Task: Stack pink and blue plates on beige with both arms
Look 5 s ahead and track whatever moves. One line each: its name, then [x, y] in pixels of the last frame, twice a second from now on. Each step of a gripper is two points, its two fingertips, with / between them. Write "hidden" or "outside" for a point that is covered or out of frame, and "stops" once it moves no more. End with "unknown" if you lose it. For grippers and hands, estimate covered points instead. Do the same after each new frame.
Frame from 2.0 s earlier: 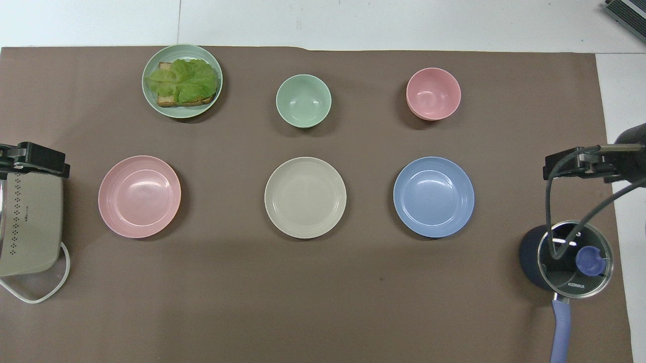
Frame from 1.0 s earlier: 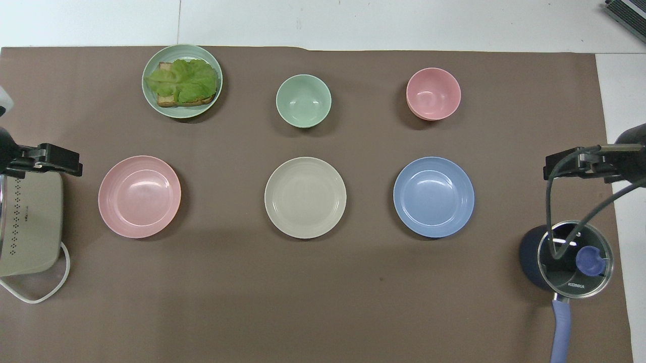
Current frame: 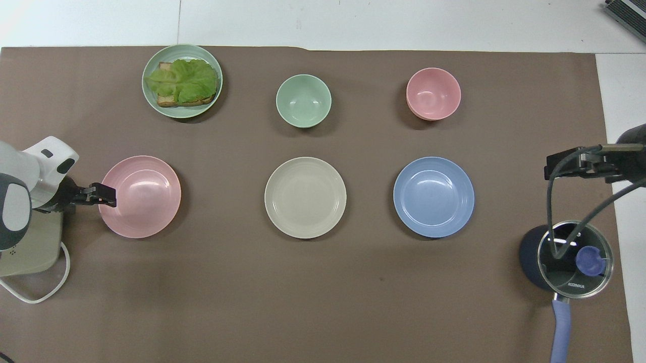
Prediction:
pink plate: [139, 197] [139, 197] [141, 196] [145, 197] [166, 179] [255, 180] [301, 185] [305, 185] [304, 192] stops
robot's left gripper: [111, 201]/[73, 208] [114, 200]/[80, 216] [108, 208]/[100, 213] [105, 212]/[104, 213] [120, 196]/[118, 197] [213, 197]/[212, 198] [264, 202]/[263, 203] [269, 201]/[268, 202] [267, 205]/[263, 207] [269, 193]/[236, 205] [162, 167]/[119, 169]
robot's right gripper: [607, 176]/[549, 173] [607, 176]/[549, 173] [607, 176]/[549, 173] [607, 176]/[549, 173] [607, 176]/[549, 173] [608, 176]/[550, 173] [610, 176]/[553, 173] [610, 175]/[552, 172] [608, 173]/[551, 170] [604, 177]/[548, 173] [566, 172]/[518, 169]

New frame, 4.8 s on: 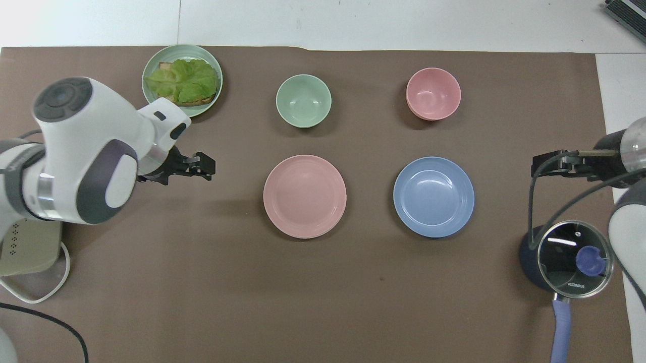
blue plate: [434, 197] [434, 197] [434, 197] [434, 197] [430, 183] [422, 173] [386, 174] [343, 182] [315, 187] [306, 191] [306, 195]
robot's left gripper: [208, 174]/[168, 179] [99, 163]/[46, 161] [59, 158]/outside stops
robot's right gripper: [589, 174]/[536, 171] [527, 177]/[487, 176] [497, 186]/[463, 184] [478, 190]/[462, 189] [468, 186]/[466, 186] [470, 173]/[469, 172] [429, 179]/[427, 178] [386, 186]/[384, 186] [353, 192]/[351, 192] [348, 193]/[346, 193] [349, 197]/[346, 197]

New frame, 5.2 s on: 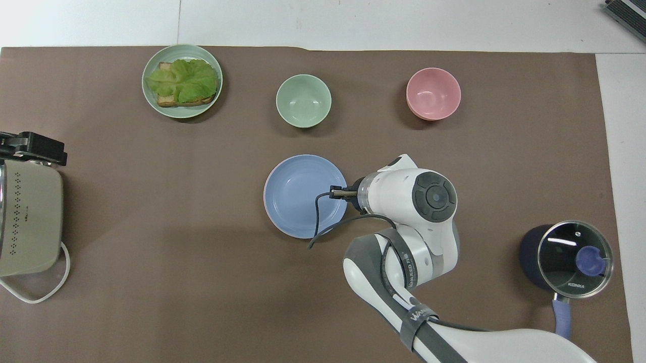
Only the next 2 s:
robot's right gripper: [350, 194]/[342, 194] [376, 181]/[343, 174] [490, 173]/[449, 161] [588, 180]/[536, 167] [612, 173]/[552, 162]

